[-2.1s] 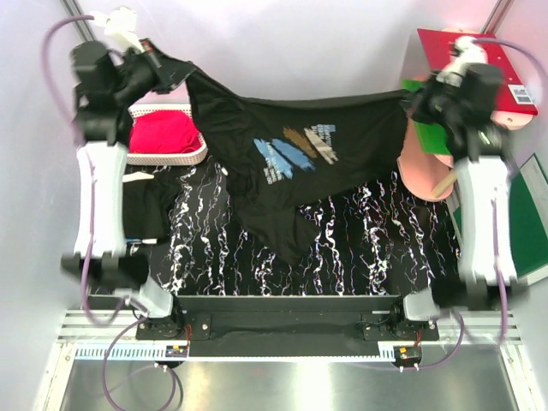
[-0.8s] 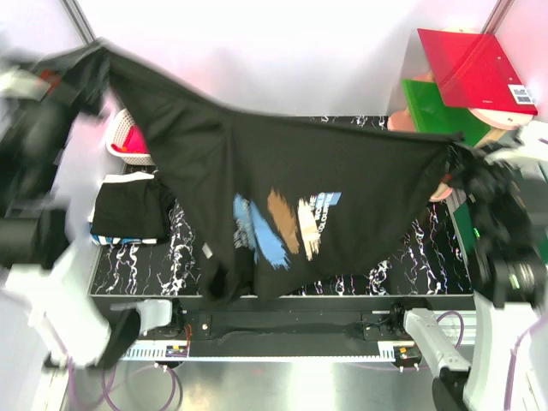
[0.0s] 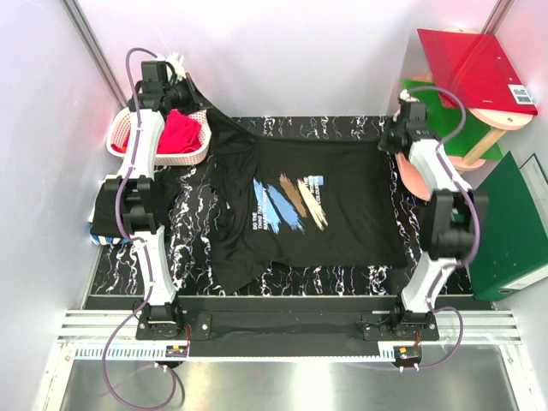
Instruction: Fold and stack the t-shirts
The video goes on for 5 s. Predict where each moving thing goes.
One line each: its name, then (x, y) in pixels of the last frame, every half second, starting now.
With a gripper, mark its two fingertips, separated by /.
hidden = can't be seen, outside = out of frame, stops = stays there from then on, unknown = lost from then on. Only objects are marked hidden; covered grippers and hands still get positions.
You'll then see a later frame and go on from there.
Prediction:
black t-shirt with brushstroke print: (300, 202) (302, 209) (303, 214) (303, 218) (303, 218) (303, 218) (303, 218) (303, 218) (307, 216) (313, 213) (315, 212)
left gripper: (211, 105)/(207, 109) (222, 143)/(219, 146) (222, 165)/(219, 167) (219, 182)/(217, 184) (223, 186)/(203, 189) (236, 179)/(206, 185) (247, 176)/(215, 182) (247, 176)/(216, 182) (247, 176)/(215, 182) (248, 177)/(217, 183) (252, 179)/(220, 184)
right gripper: (378, 146)/(381, 149) (371, 149)/(374, 152) (368, 166)/(370, 168) (366, 185)/(369, 187) (369, 194)/(372, 196) (371, 200)/(375, 201) (372, 201)/(375, 202) (371, 200)/(375, 201) (375, 194)/(378, 194) (377, 181)/(388, 183) (371, 176)/(392, 179)

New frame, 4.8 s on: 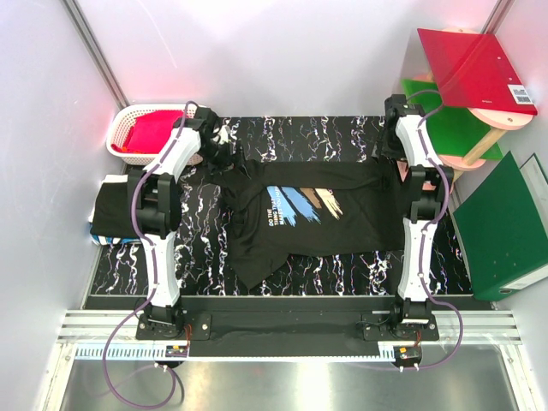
black t-shirt with brushstroke print: (315, 212) (315, 212) (315, 212) (315, 212) (315, 212) (315, 212) (315, 212) (317, 213) (322, 215) stops
left gripper: (251, 179)/(219, 184) (252, 180)/(221, 185) (252, 181)/(223, 187) (251, 183)/(225, 191) (251, 184)/(227, 193) (251, 185)/(228, 194) (251, 186)/(228, 194) (251, 186)/(228, 194) (252, 187)/(228, 195) (252, 180)/(229, 187) (261, 168)/(253, 172)
right gripper: (372, 174)/(394, 177) (370, 177)/(391, 181) (368, 180)/(388, 187) (367, 184)/(386, 193) (371, 192)/(391, 200) (376, 200)/(396, 205) (381, 196)/(388, 198) (387, 192)/(390, 194) (396, 194)/(400, 195) (389, 196)/(409, 199) (384, 176)/(410, 189)

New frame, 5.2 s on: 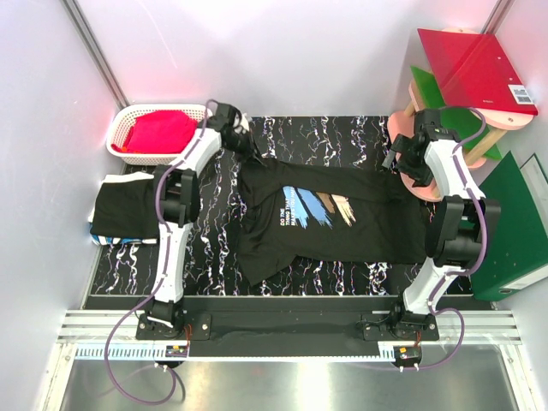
left gripper: (265, 164)/(263, 167) (257, 176)/(254, 178) (234, 173)/(231, 174) (234, 174)/(223, 178) (255, 188)/(238, 194) (261, 181)/(258, 183) (266, 189)/(263, 192) (270, 203)/(258, 213) (268, 188)/(249, 200) (259, 185)/(236, 194) (256, 182)/(241, 187)
right gripper: (383, 168)/(409, 185) (372, 160)/(393, 179) (358, 155)/(376, 173) (353, 159)/(372, 176) (352, 161)/(370, 178) (352, 163)/(369, 180) (351, 165)/(368, 182) stops

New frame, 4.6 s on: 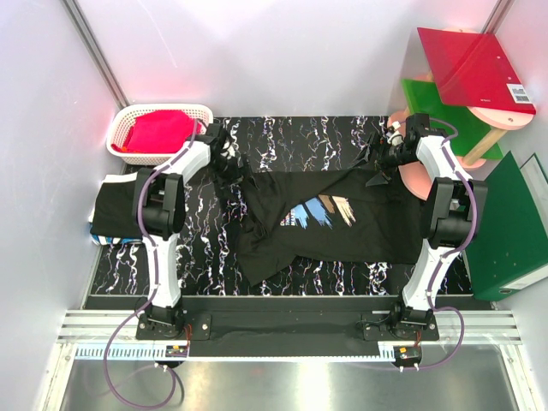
black t-shirt with brushstroke print: (328, 219) (326, 217) (316, 209) (308, 203) (307, 203) (307, 202) (303, 200) stops
left gripper: (256, 187)/(231, 195) (255, 179)/(246, 183) (245, 166)/(241, 168) (236, 149)/(225, 158) (242, 154)/(222, 166) (246, 173)/(234, 177) (236, 173)/(232, 175) (235, 172)/(220, 174) (237, 171)/(205, 174) (235, 180)/(203, 184) (234, 181)/(203, 185)
right gripper: (349, 168)/(366, 186) (349, 168)/(366, 186) (347, 169)/(365, 187) (348, 171)/(367, 188) (349, 173)/(369, 189) (349, 172)/(370, 188) (350, 173)/(371, 189) (352, 177)/(374, 191) (354, 184)/(380, 193) (365, 189)/(379, 191) (375, 181)/(380, 182)

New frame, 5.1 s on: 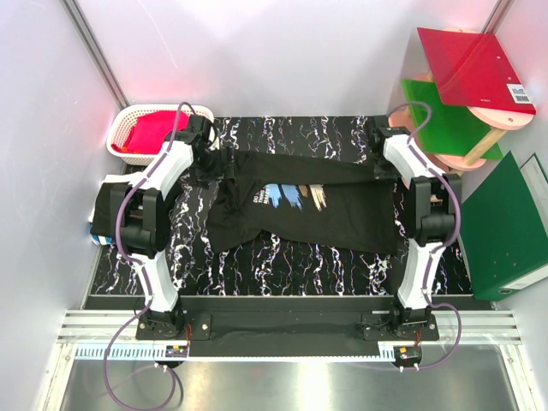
left gripper: (234, 182)/(203, 186) (237, 169)/(209, 174) (238, 161)/(230, 163) (238, 163)/(234, 165) (238, 165)/(235, 167) (239, 166)/(235, 168) (233, 172)/(212, 185) (238, 219)/(219, 234) (236, 230)/(214, 247) (235, 232)/(220, 243) (232, 239)/(224, 244)
right gripper: (377, 178)/(382, 179) (372, 179)/(393, 181) (375, 180)/(395, 181) (368, 175)/(380, 176) (358, 170)/(366, 171) (351, 167)/(355, 168) (389, 165)/(411, 185) (383, 223)/(395, 258) (381, 236)/(391, 254) (379, 232)/(382, 236) (377, 229)/(380, 232)

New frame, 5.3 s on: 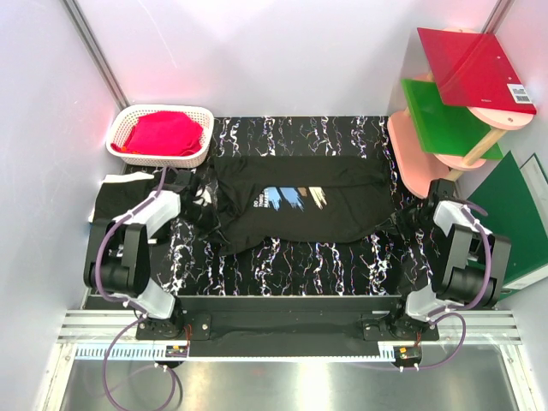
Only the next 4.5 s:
black t-shirt with brushstroke print: (301, 200) (301, 193) (303, 188) (302, 188) (302, 187) (303, 187) (304, 187) (307, 186) (312, 184) (308, 188)
left gripper: (230, 242)/(226, 244) (230, 218)/(228, 220) (240, 191)/(237, 192) (240, 174)/(229, 187) (241, 180)/(221, 191) (237, 202)/(216, 206) (239, 205)/(229, 207) (245, 188)/(242, 190) (252, 166)/(249, 168) (251, 188)/(238, 195)
right gripper: (376, 227)/(378, 229) (379, 203)/(381, 205) (373, 200)/(375, 201) (372, 193)/(378, 203) (372, 194)/(381, 207) (372, 197)/(381, 210) stops

